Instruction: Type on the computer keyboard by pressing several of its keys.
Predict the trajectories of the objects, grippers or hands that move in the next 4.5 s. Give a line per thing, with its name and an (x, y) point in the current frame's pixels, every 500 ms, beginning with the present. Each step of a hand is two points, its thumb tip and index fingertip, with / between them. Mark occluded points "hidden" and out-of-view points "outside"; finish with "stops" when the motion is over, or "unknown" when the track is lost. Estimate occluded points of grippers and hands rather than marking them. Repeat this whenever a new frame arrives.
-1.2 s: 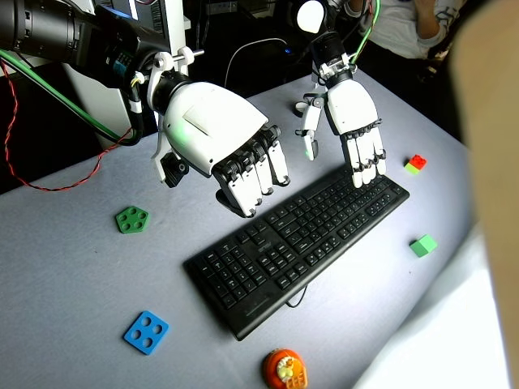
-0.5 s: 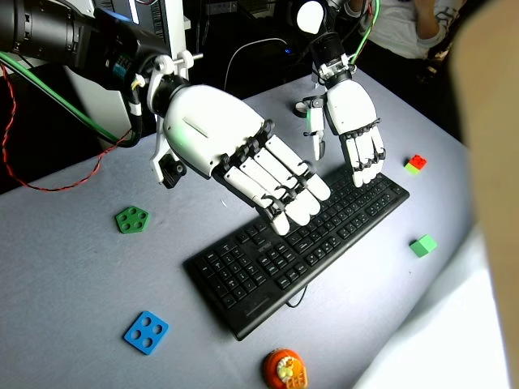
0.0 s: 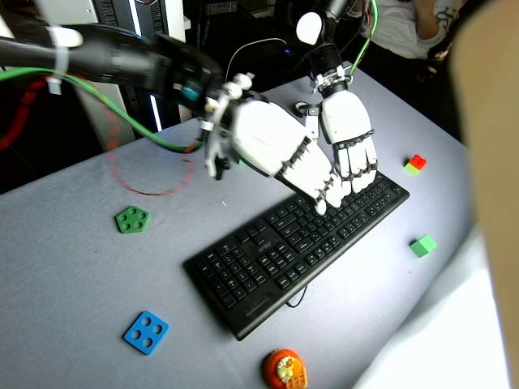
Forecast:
left white robot hand: (307, 156)/(345, 192) (310, 166)/(342, 201) (311, 170)/(340, 209) (312, 173)/(338, 213) (312, 172)/(338, 216) (311, 166)/(337, 219) (308, 161)/(333, 216) (307, 159)/(331, 213) (306, 156)/(329, 209) (306, 155)/(328, 207)
right white robot hand: (314, 156)/(347, 193) (313, 160)/(344, 194) (313, 161)/(344, 194) (314, 162)/(344, 193) (317, 164)/(345, 192) (322, 170)/(354, 194) (325, 175)/(361, 199) (323, 174)/(362, 200) stops

